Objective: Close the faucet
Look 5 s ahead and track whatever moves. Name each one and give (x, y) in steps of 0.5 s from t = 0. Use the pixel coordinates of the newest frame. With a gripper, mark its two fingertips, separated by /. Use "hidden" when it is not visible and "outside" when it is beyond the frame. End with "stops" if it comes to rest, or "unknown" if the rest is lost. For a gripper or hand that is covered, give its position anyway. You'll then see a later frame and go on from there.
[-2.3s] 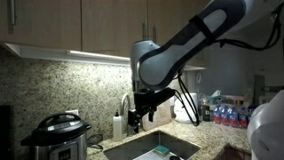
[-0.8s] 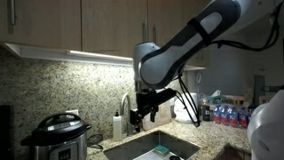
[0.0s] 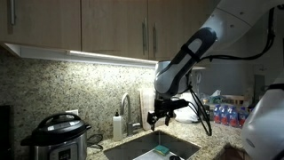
gripper: (166, 126)/(154, 130) (178, 118)/(166, 121) (178, 118)/(166, 121) (178, 118)/(166, 121) (176, 118)/(166, 120) (172, 120)/(168, 121) (168, 115)/(168, 115) (163, 107)/(163, 107) (161, 113)/(161, 113) (160, 115)/(160, 115) (148, 118)/(148, 118)

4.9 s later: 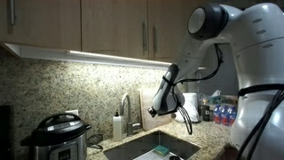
gripper: (153, 117)/(153, 117) (147, 119)/(147, 119) (145, 120)/(145, 120) (144, 120)/(144, 121) (146, 119)/(146, 119) (147, 115)/(147, 115) (143, 115)/(143, 115) (142, 116)/(142, 116) (140, 117)/(140, 117) stops

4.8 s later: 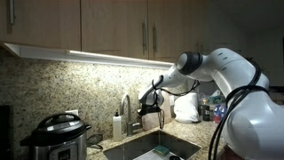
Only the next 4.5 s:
gripper: (140, 118)/(140, 118) (140, 118)/(140, 118) (140, 118)/(140, 118) (140, 118)/(140, 118) (143, 118)/(143, 118) (146, 123)/(146, 123) (155, 131)/(155, 131) (161, 133)/(161, 133) (170, 126)/(170, 126) (177, 118)/(176, 118)

